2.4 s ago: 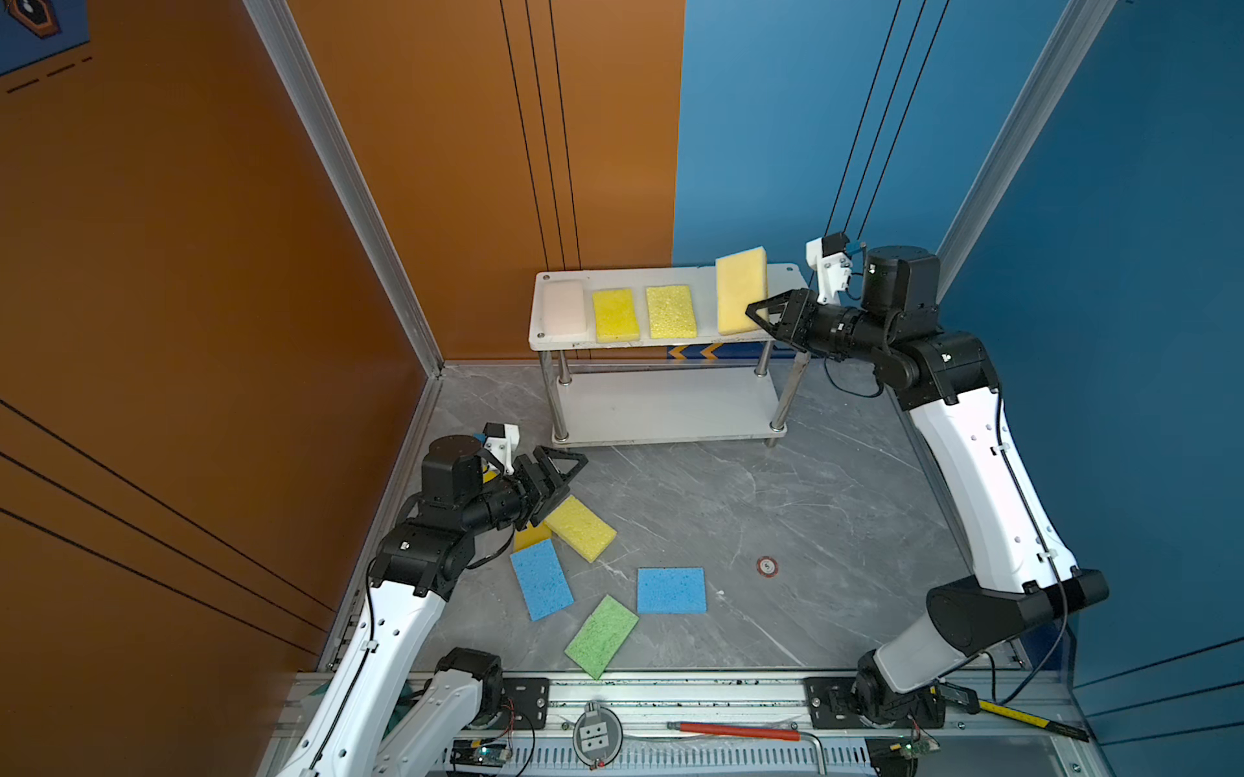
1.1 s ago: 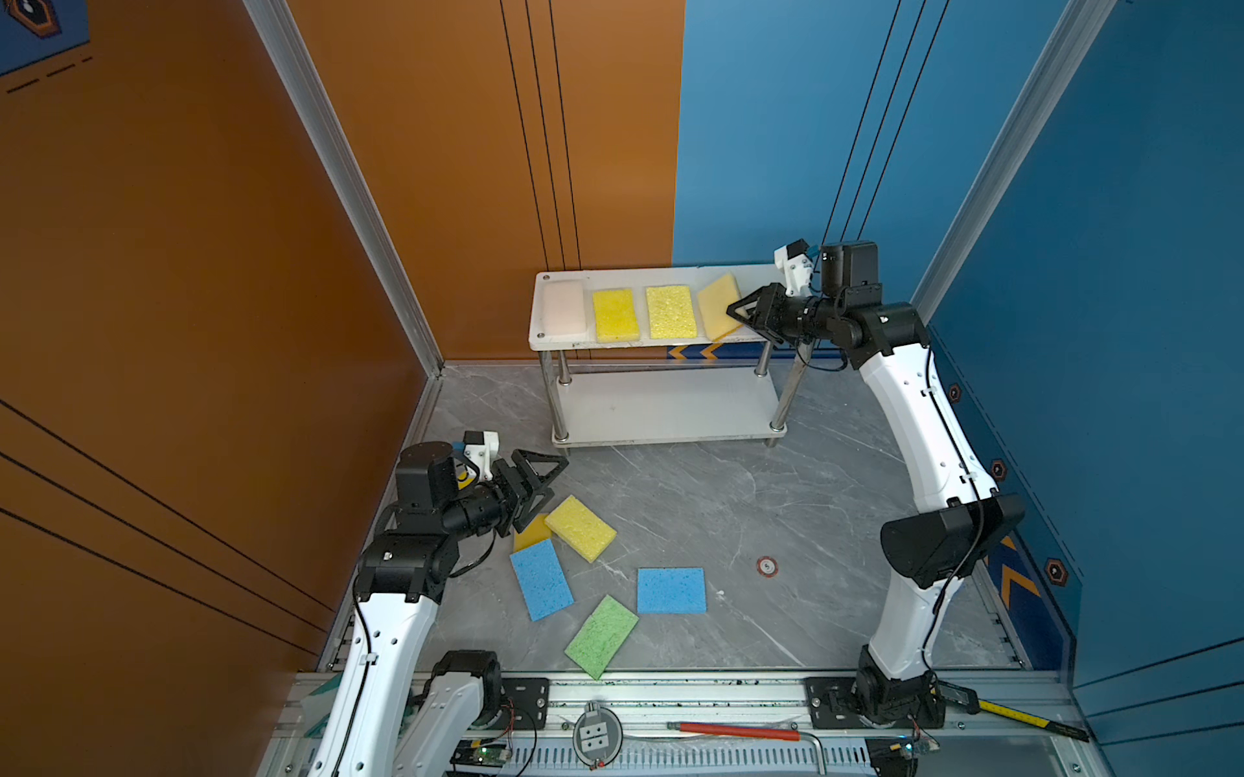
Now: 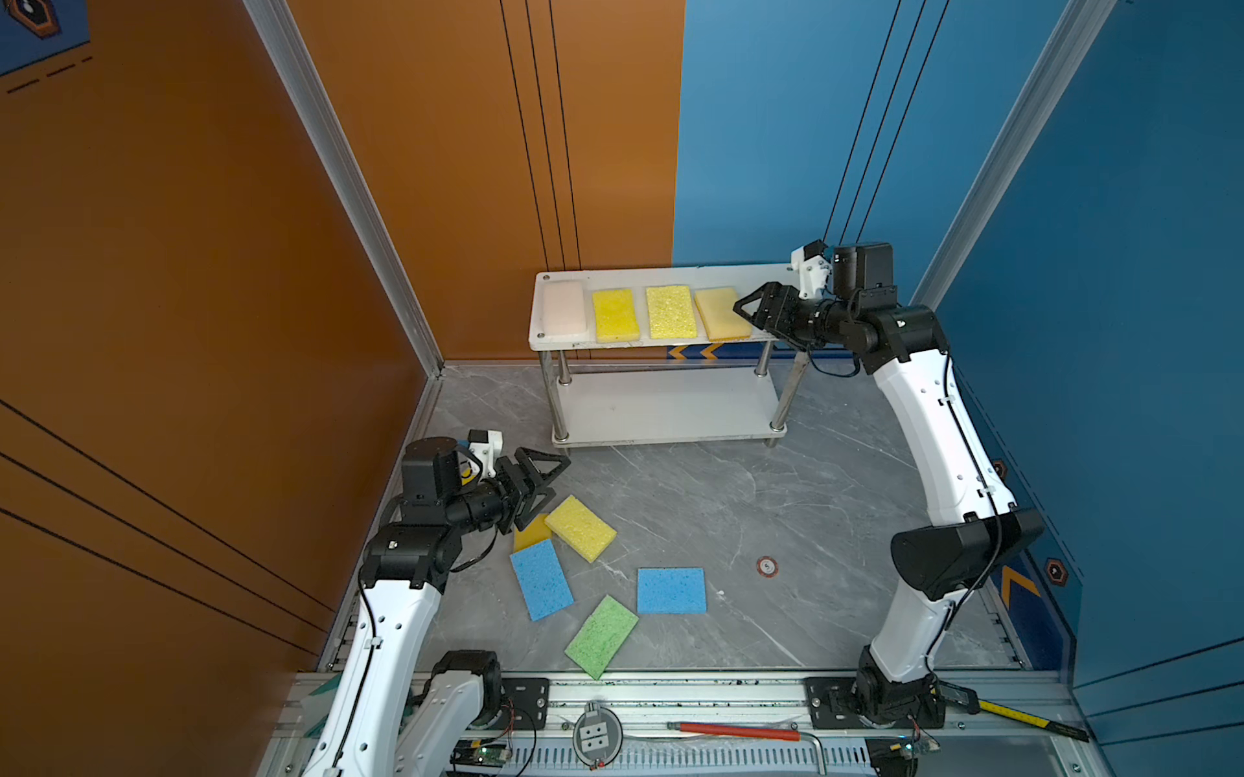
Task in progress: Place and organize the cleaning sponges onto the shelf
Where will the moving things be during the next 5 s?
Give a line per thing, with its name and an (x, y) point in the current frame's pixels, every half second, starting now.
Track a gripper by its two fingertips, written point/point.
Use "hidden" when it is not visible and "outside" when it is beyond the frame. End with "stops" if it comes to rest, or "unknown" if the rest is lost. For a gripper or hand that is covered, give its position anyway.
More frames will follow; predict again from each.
robot's left gripper: (554, 490)/(568, 461) (554, 490)/(568, 460) (552, 495)/(565, 466) (547, 493)/(560, 464) (547, 493)/(560, 462) (552, 499)/(566, 469) (556, 531)/(572, 500) (550, 550)/(566, 517) stops
robot's right gripper: (736, 307)/(764, 323) (744, 351)/(750, 353) (720, 349)/(725, 352) (715, 339)/(720, 341) (715, 345)/(722, 348) (725, 445)/(745, 450) (642, 560)/(669, 554) (592, 542)/(618, 535) (591, 539)/(615, 533) (598, 536)/(606, 534) (617, 525)/(618, 525)

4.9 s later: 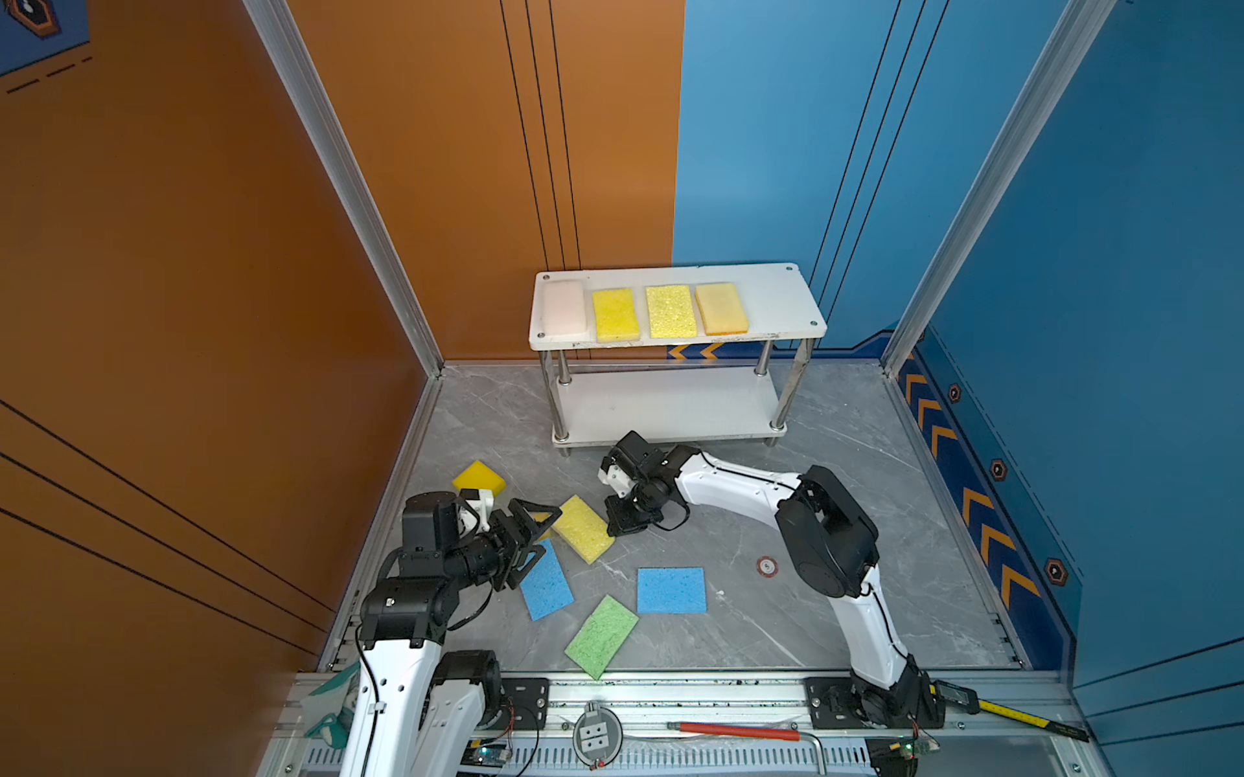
yellow porous sponge: (581, 528) (641, 480) (644, 476) (643, 474) (643, 459) (642, 443) (662, 417) (735, 333) (791, 283) (782, 290) (774, 297)
robot's left gripper: (544, 547)/(560, 511) (575, 527)/(592, 495) (613, 475)/(631, 448) (625, 455)/(627, 450) (621, 436)/(623, 433) (621, 423)/(622, 419) (620, 428)/(624, 407) (592, 430)/(597, 404) (578, 447)/(586, 420) (559, 450)/(564, 423) (557, 452)/(563, 424)
robot's right gripper: (610, 532)/(611, 532) (670, 493)/(671, 494) (675, 490)/(676, 490) (672, 493)/(675, 494) (661, 470)/(678, 480) (664, 455)/(672, 462) (678, 445)/(680, 448) (776, 341)/(777, 344) (806, 302)/(807, 306) (799, 304)/(801, 307) (790, 311)/(792, 314)

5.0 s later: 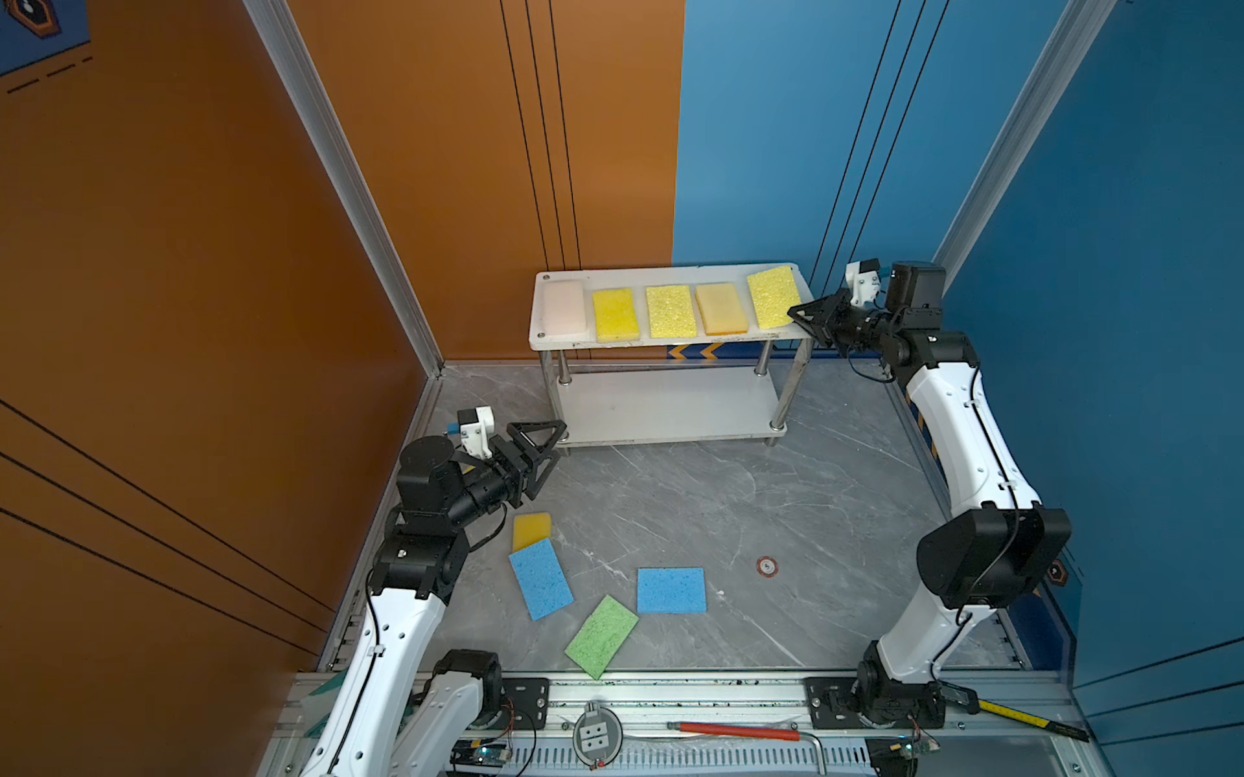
robot's left gripper: (557, 452)/(563, 424) (556, 454)/(561, 426) (555, 454)/(561, 426) (555, 454)/(561, 426) (553, 469)/(563, 439) (550, 506)/(564, 475) (563, 555)/(585, 521) (561, 576)/(586, 541) (561, 580)/(585, 543) (561, 574)/(586, 539) (554, 591)/(579, 557)
robot's right gripper: (790, 311)/(792, 314) (785, 303)/(794, 318) (788, 303)/(803, 321) (789, 306)/(810, 323) (827, 287)/(847, 308) (775, 383)/(796, 403) (709, 498)/(738, 511) (662, 539)/(697, 549) (650, 550)/(685, 561) (625, 546)/(659, 557) (619, 567)/(654, 576)

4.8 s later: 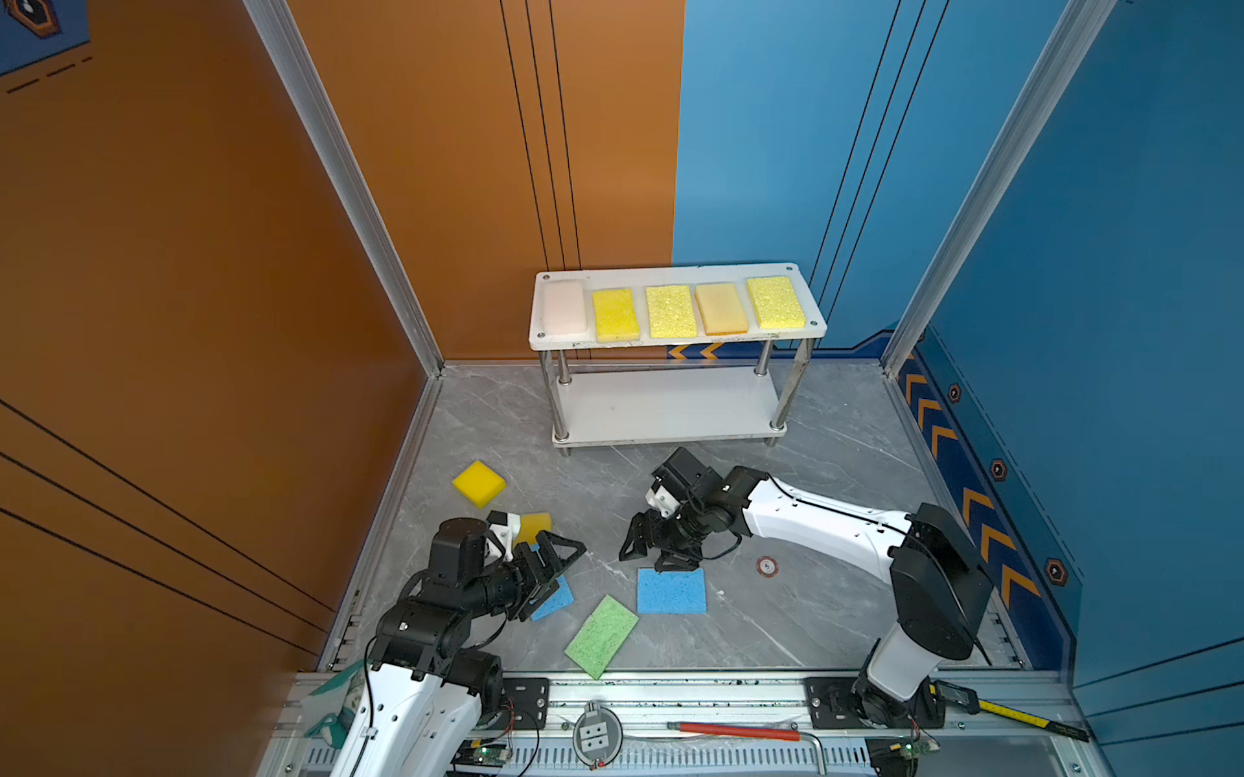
blue sponge: (671, 591) (671, 591) (671, 591) (671, 591) (671, 591) (670, 582) (669, 573) (667, 569) (665, 567) (660, 566) (653, 563)
robot's right gripper: (621, 558)/(655, 568) (616, 579)/(651, 587) (618, 569)/(655, 575) (625, 594)/(664, 598) (641, 616)/(681, 621) (650, 616)/(689, 623) (656, 574)/(693, 585) (650, 555)/(686, 564) (663, 588)/(701, 594) (662, 572)/(699, 581) (646, 542)/(681, 550)

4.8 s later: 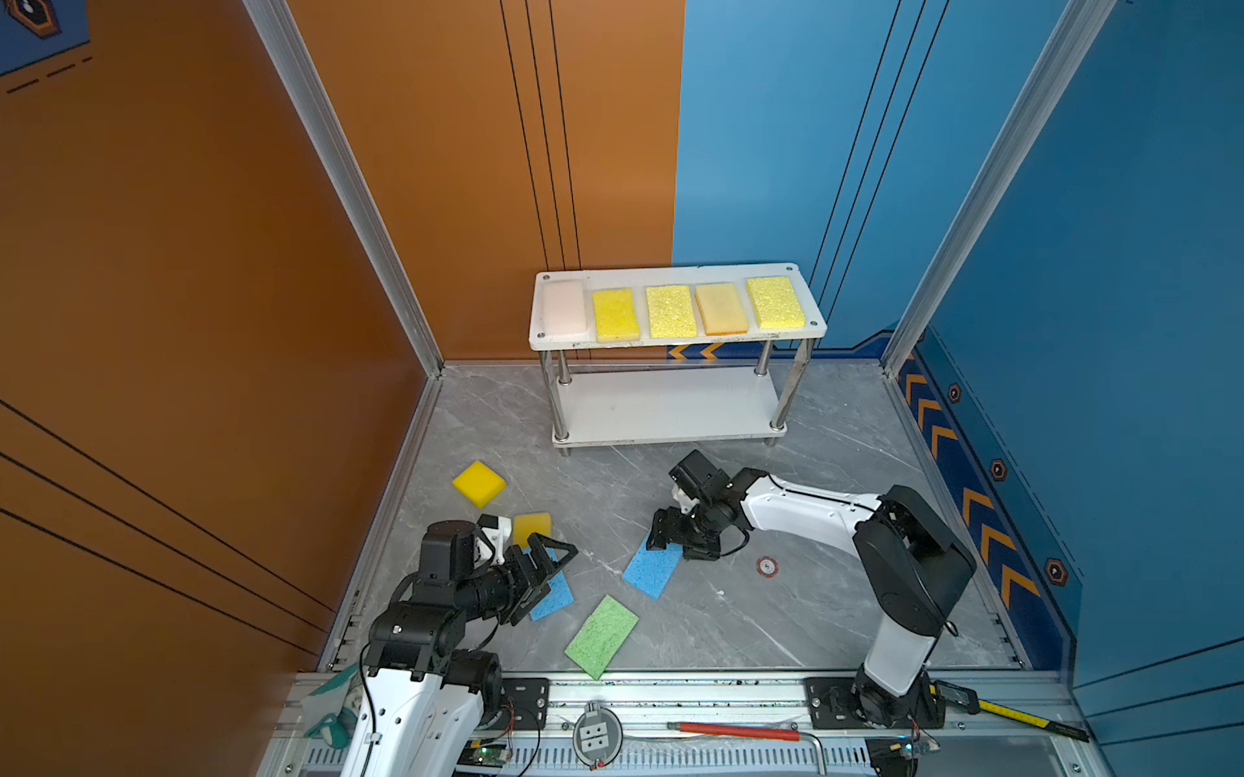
blue sponge: (653, 563) (653, 561) (653, 561) (653, 561) (652, 561) (653, 546) (649, 523) (626, 528) (618, 530) (614, 508) (610, 486)
robot's left gripper: (550, 586)/(576, 550) (550, 590)/(576, 553) (555, 586)/(582, 549) (555, 584)/(581, 548) (555, 584)/(580, 548) (555, 586)/(581, 549) (571, 561)/(596, 527) (598, 523)/(613, 499) (603, 513)/(608, 505) (600, 493)/(601, 489) (592, 466)/(593, 462)
robot's right gripper: (648, 548)/(683, 556) (655, 545)/(690, 552) (647, 577)/(676, 582) (657, 573)/(674, 577) (658, 568)/(670, 571) (668, 555)/(670, 556) (664, 527)/(666, 528) (640, 532)/(642, 532) (633, 534)/(635, 534) (636, 517)/(656, 526) (624, 501)/(637, 514)

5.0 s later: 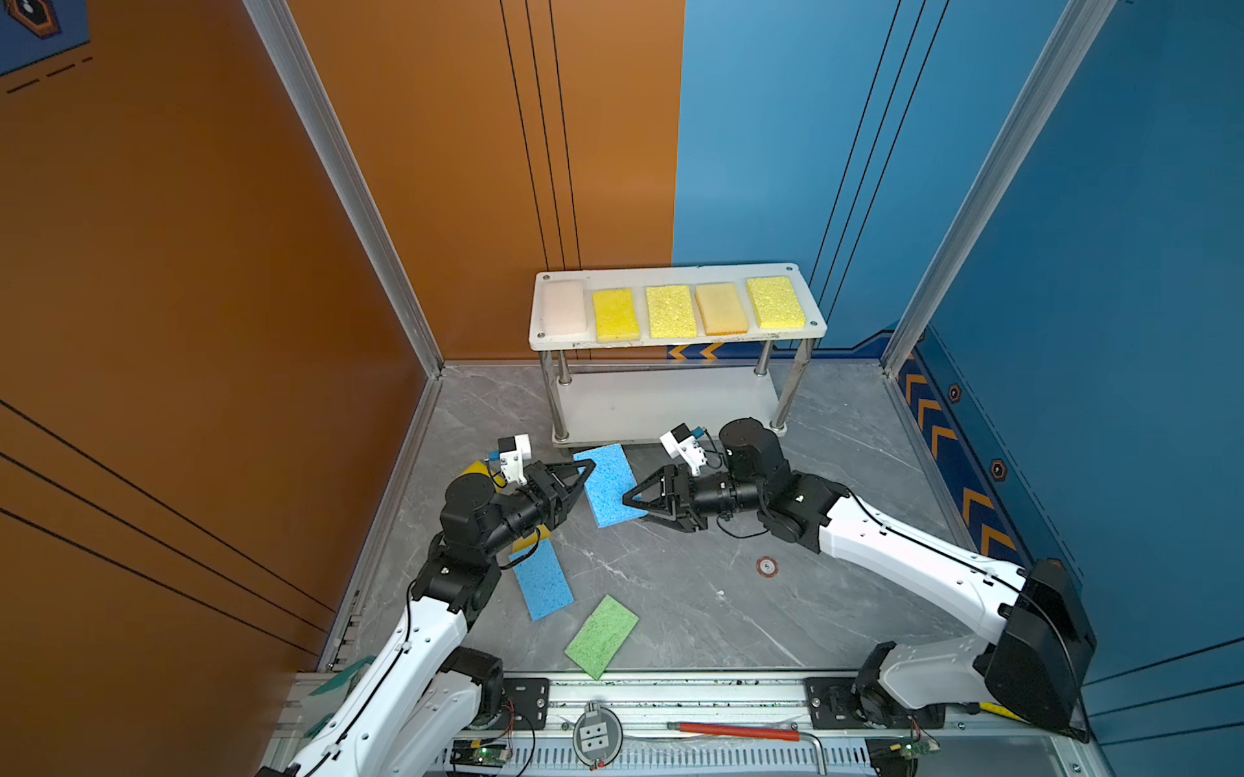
blue sponge: (610, 486) (611, 484) (612, 482) (659, 460) (653, 478) (647, 478) (627, 460) (610, 442) (602, 428) (596, 421) (590, 415)
robot's left gripper: (592, 466)/(593, 462) (587, 464)/(587, 460) (586, 484)/(590, 462) (549, 535)/(574, 501) (538, 575)/(566, 540) (540, 587)/(568, 551) (538, 594)/(566, 557) (537, 604)/(564, 566) (536, 612)/(564, 573) stops
robot's right gripper: (624, 501)/(637, 514) (624, 503)/(629, 508) (631, 499)/(633, 501) (670, 477)/(673, 481) (663, 491)/(666, 494) (657, 492)/(661, 495) (638, 477)/(642, 480) (618, 449)/(621, 452) (608, 443)/(611, 446) (600, 428)/(604, 432) (596, 426)/(600, 430)

